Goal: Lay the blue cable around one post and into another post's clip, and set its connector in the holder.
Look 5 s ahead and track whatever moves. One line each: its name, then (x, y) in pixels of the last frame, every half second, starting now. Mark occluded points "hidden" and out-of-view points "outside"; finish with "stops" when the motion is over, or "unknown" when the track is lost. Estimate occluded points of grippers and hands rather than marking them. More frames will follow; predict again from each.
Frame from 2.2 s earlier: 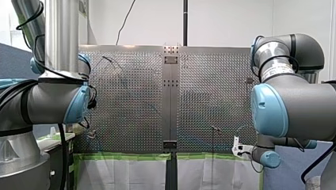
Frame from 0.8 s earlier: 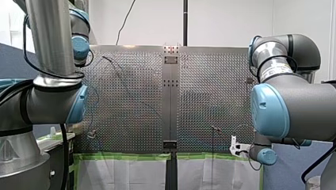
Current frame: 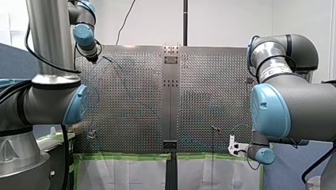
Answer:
robot's left gripper: (93, 59) (92, 52) (102, 49) (105, 41) (106, 38) (106, 36) (106, 43) (105, 43) (104, 44) (100, 43) (100, 43)

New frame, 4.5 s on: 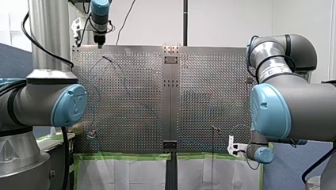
robot's left gripper: (100, 43) (100, 43) (100, 43) (103, 46) (118, 62) (129, 82) (145, 100) (159, 112) (166, 123) (175, 136) (178, 133)

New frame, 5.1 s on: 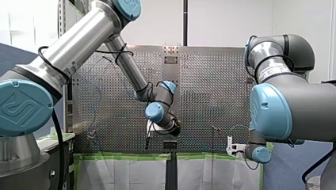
robot's left gripper: (179, 131) (181, 134) (180, 133) (182, 126) (185, 122) (182, 130) (182, 139) (185, 133) stops
robot's right gripper: (237, 149) (239, 151) (241, 146) (252, 136) (247, 129) (245, 130) stops

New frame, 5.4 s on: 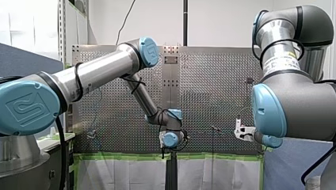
robot's left gripper: (185, 135) (185, 135) (185, 135) (194, 133) (203, 129) (203, 129) (201, 133) (199, 135) (198, 134) stops
robot's right gripper: (244, 131) (244, 131) (244, 130) (249, 129) (257, 127) (257, 126) (255, 127) (255, 133) (255, 132) (255, 131) (254, 134)

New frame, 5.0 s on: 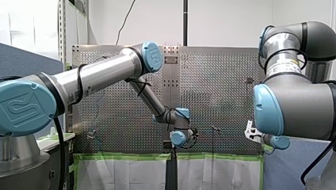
blue cable: (148, 110) (147, 110) (146, 110) (146, 110) (145, 111) (145, 112) (144, 111) (144, 112) (143, 114) stops
robot's left gripper: (196, 133) (196, 131) (197, 128) (197, 133) (196, 136) (195, 134) (192, 131) (193, 134) (196, 130) (195, 137) (203, 135)
robot's right gripper: (254, 134) (255, 131) (254, 128) (254, 127) (255, 129) (255, 128) (256, 126) (254, 126) (252, 126) stops

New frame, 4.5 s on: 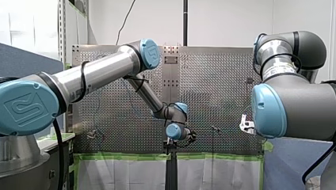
robot's left gripper: (195, 137) (203, 135) (206, 133) (203, 132) (202, 132) (202, 132) (202, 125) (204, 114) (198, 102) (189, 94) (180, 89)

